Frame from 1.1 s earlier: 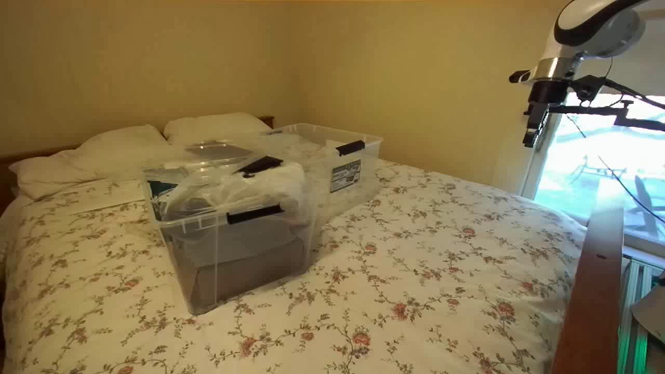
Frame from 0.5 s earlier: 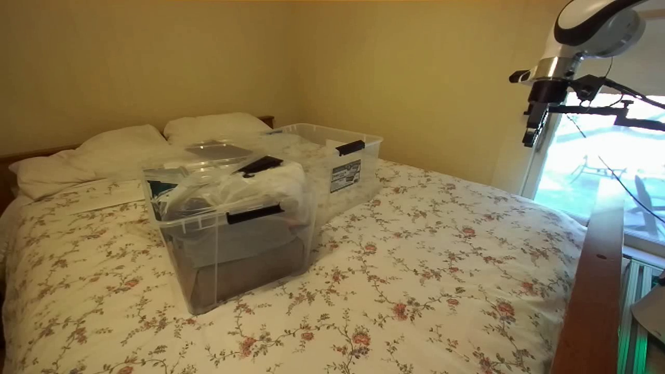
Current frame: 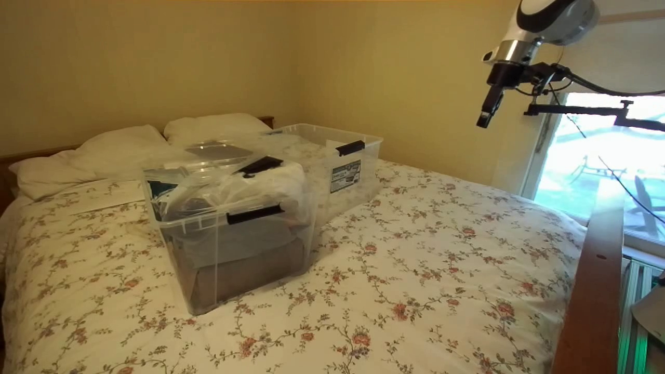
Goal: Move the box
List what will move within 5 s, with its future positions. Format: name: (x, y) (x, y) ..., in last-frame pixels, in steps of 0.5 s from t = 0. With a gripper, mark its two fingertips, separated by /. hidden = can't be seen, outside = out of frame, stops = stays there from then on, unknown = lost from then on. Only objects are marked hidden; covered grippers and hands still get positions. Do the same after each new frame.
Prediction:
gripper: (485, 128)/(482, 127) (436, 119)/(437, 122) (407, 120)/(414, 123) (402, 117)/(410, 122) (377, 121)/(391, 128) (377, 135)/(395, 140) (375, 135)/(393, 141) (366, 143)/(381, 150) (366, 153)/(374, 157) (369, 154)/(371, 155) (378, 154)/(381, 154)

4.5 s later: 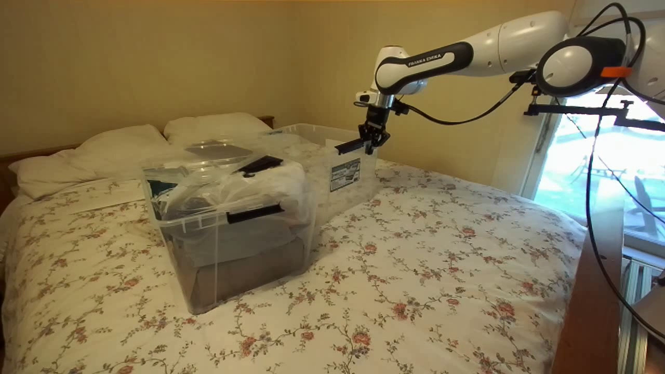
empty clear plastic storage box: (309, 169) (314, 171) (320, 172) (328, 174) (338, 174) (348, 174) (367, 178) (380, 182) (386, 186) (406, 192) (429, 193)
gripper: (369, 153)/(371, 154) (377, 154)/(380, 155) (388, 156)/(391, 156) (391, 159)/(393, 160) (395, 161)/(397, 162) (412, 164)/(413, 166) (432, 165)/(434, 167) (447, 167)/(449, 168) (452, 172)/(455, 174) (487, 177)/(490, 179) (516, 161)/(519, 163)

